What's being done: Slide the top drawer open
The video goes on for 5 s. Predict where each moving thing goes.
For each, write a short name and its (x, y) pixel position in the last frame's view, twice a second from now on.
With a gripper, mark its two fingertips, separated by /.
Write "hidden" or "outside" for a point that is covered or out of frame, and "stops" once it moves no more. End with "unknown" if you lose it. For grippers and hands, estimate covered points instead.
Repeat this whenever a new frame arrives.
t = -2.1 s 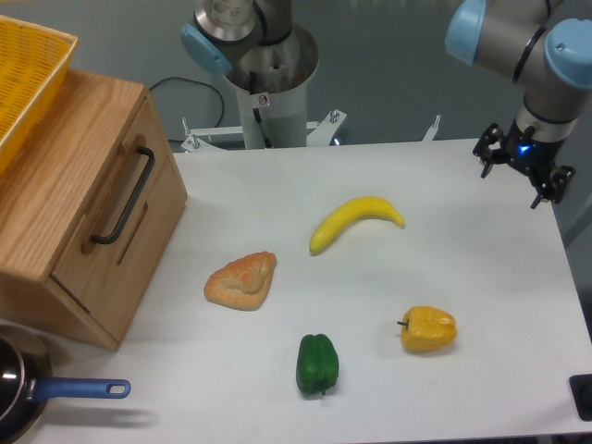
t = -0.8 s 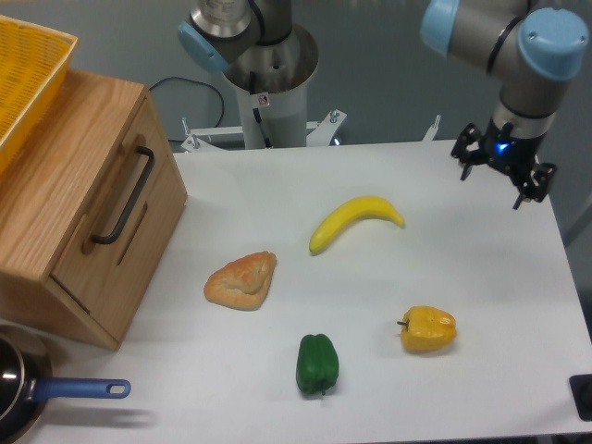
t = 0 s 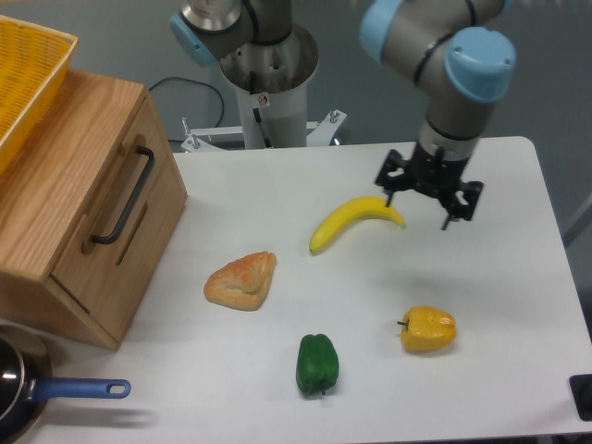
gripper: (443, 227)/(390, 207) (395, 199)/(342, 180) (348, 196)/(293, 182) (288, 203)/(233, 188) (249, 203)/(195, 186) (233, 200)/(178, 183) (202, 197)/(145, 181) (191, 195)/(134, 178) (189, 196)/(133, 180) (190, 198)/(134, 182) (187, 204)/(132, 187)

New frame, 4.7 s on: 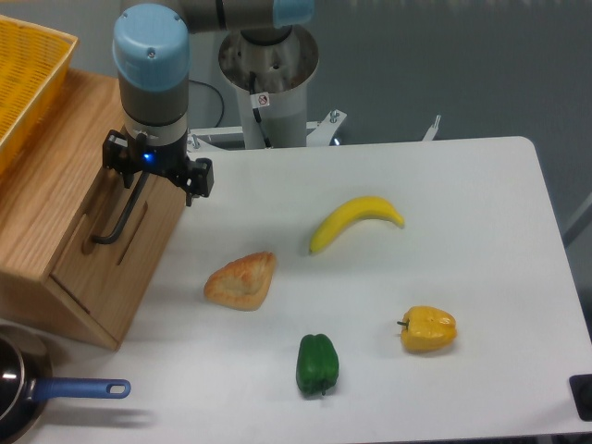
wooden drawer with black handle: (30, 191) (30, 191) (30, 191) (34, 192) (41, 194) (50, 196) (59, 198) (71, 201) (85, 206) (100, 210) (115, 214)
gripper: (188, 200)/(132, 183) (187, 204)/(132, 188) (188, 205)/(132, 189) (192, 213)/(137, 197) (197, 215)/(142, 199) (205, 219)/(150, 205) (215, 221)/(161, 205) (227, 219)/(173, 205) (246, 220)/(191, 207) (259, 220)/(204, 208) (277, 220)/(221, 209)

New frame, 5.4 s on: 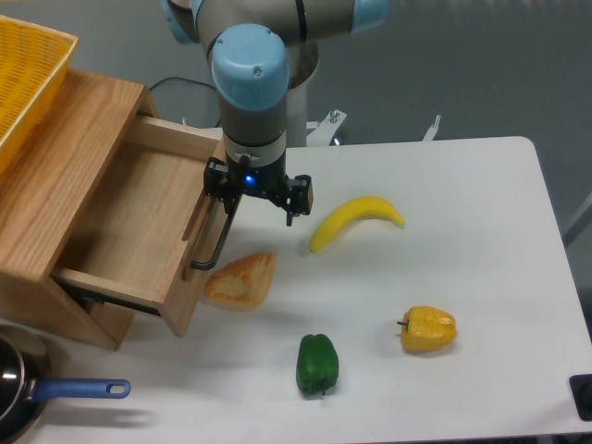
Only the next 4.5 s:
wooden drawer with black handle: (126, 216) (136, 220) (147, 223) (161, 226) (170, 228) stops
gripper: (288, 220)/(232, 209) (300, 220)/(244, 209) (310, 221)/(254, 211) (325, 223)/(269, 211) (335, 221)/(279, 211) (338, 219)/(281, 209) (337, 216)/(280, 205) (353, 211)/(295, 202) (412, 204)/(353, 191) (455, 211)/(404, 187)

